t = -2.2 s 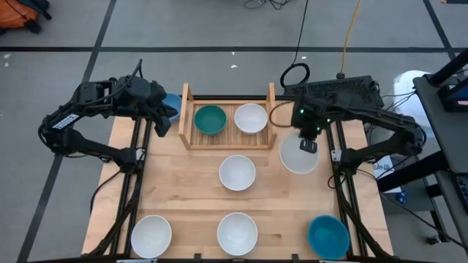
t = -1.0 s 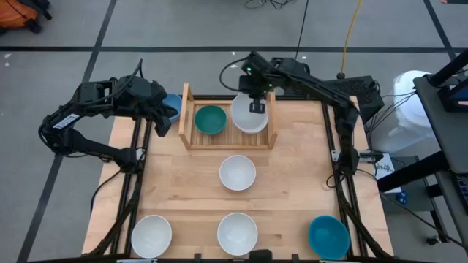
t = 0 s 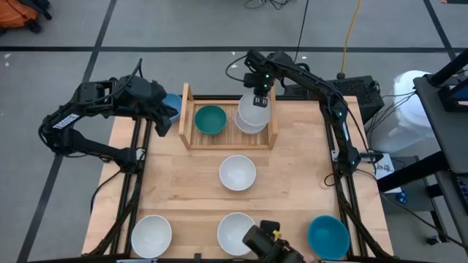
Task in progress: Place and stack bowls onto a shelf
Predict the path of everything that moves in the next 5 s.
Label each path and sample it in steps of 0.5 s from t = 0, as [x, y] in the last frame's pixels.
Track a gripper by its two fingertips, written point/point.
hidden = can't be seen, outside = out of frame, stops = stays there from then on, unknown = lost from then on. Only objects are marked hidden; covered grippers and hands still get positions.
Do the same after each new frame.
light gray bowl: [254, 109] [257, 118] [255, 119] stops
robot's left gripper: [176, 111]/[177, 113] [176, 111]/[178, 113] [176, 111]/[178, 113] [174, 113]/[176, 114] [173, 115]/[174, 117] [205, 104]/[206, 107] [237, 99]/[237, 99] [252, 109]/[252, 109] [248, 106]/[248, 106] stops
robot's right gripper: [258, 96]/[258, 96] [257, 106]/[257, 106] [253, 107]/[253, 106] [252, 106]/[252, 103] [255, 91]/[255, 86] [274, 77]/[275, 72] [285, 76]/[286, 70] [286, 79]/[287, 73] [285, 83]/[286, 78] stops

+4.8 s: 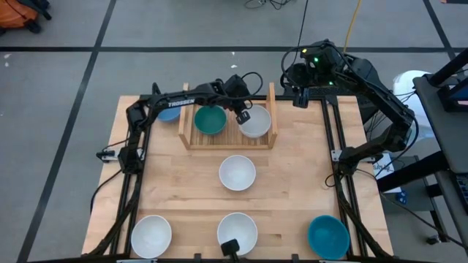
robot's left gripper: [246, 107]/[246, 107] [244, 95]/[244, 95] [217, 105]/[218, 107] [208, 136]/[208, 140] [216, 158]/[214, 162] [224, 174]/[222, 178] [231, 180]/[230, 184] [231, 188]/[230, 191] [236, 189]/[235, 193] [235, 190]/[234, 194] [237, 184]/[237, 184]
robot's right gripper: [285, 83]/[286, 78] [286, 83]/[287, 77] [292, 87]/[293, 80] [290, 94]/[291, 84] [292, 94]/[293, 84] [299, 92]/[300, 82] [304, 91]/[305, 81] stops

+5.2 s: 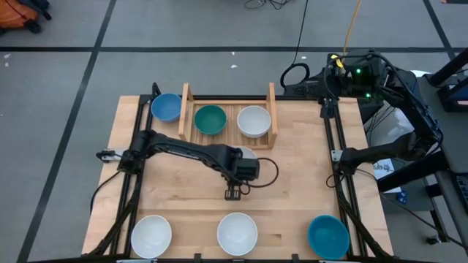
white bowl: [240, 163] [225, 134] [220, 127] [214, 120] [208, 113] [209, 117] stops
robot's left gripper: [239, 181]/[239, 181] [225, 154]/[225, 154] [221, 125]/[221, 125] [218, 119]/[219, 120] [219, 124]/[219, 124] [221, 127]/[221, 127] [219, 130]/[220, 131] [220, 128]/[221, 130] [216, 125]/[217, 127] stops

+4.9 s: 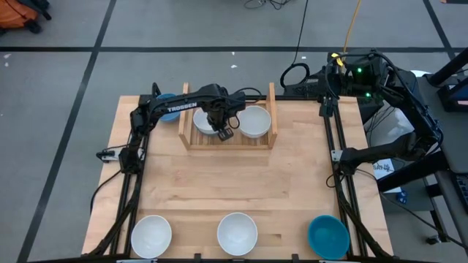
robot's left gripper: [217, 128]/[217, 128] [217, 130]/[217, 130] [218, 122]/[218, 123] [201, 125]/[202, 125] [188, 138]/[188, 139] [177, 148]/[176, 149] [160, 150]/[160, 151] [154, 150]/[154, 151] [156, 146]/[155, 147] stops
robot's right gripper: [303, 90]/[305, 79] [303, 90]/[305, 79] [304, 90]/[305, 80] [310, 101]/[310, 91] [304, 126]/[303, 118] [273, 167]/[271, 159] [250, 199]/[249, 192] [243, 208]/[244, 201] [242, 215]/[243, 208] [241, 217]/[242, 211] [240, 218]/[240, 212]

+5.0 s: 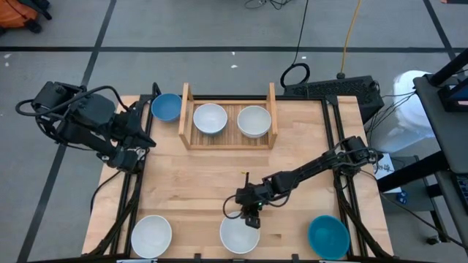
white bowl: [240, 232] [241, 224] [242, 208] [251, 156] [255, 119] [252, 106] [253, 110] [254, 115] [256, 121] stops
robot's left gripper: [156, 145]/[156, 147] [156, 145]/[156, 147] [156, 145]/[156, 147] [158, 139]/[158, 140] [160, 129]/[160, 130] [162, 122]/[162, 123] stops
robot's right gripper: [240, 218]/[240, 212] [238, 209]/[238, 209] [239, 190]/[239, 189] [252, 138]/[252, 138] [257, 102]/[257, 102] [250, 86]/[250, 86] [252, 96]/[252, 96] [251, 102]/[251, 102] [255, 111]/[255, 111] [250, 109]/[250, 107] [249, 108]/[248, 103]

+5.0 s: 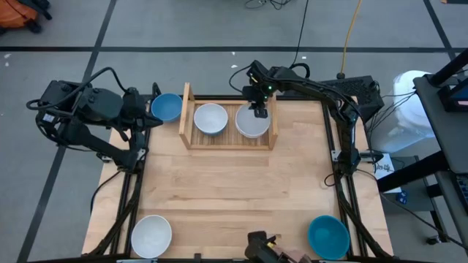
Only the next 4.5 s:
robot's left gripper: [163, 122]/[163, 123] [163, 122]/[163, 123] [168, 125]/[169, 126] [182, 148]/[182, 148] [192, 144]/[192, 148] [192, 168]/[191, 173] [166, 194]/[165, 199] [163, 214]/[163, 219] [156, 215]/[156, 219] [161, 218]/[161, 222]
robot's right gripper: [249, 108]/[248, 103] [252, 95]/[251, 88] [271, 84]/[272, 75] [287, 86]/[289, 78] [287, 91]/[288, 83] stops

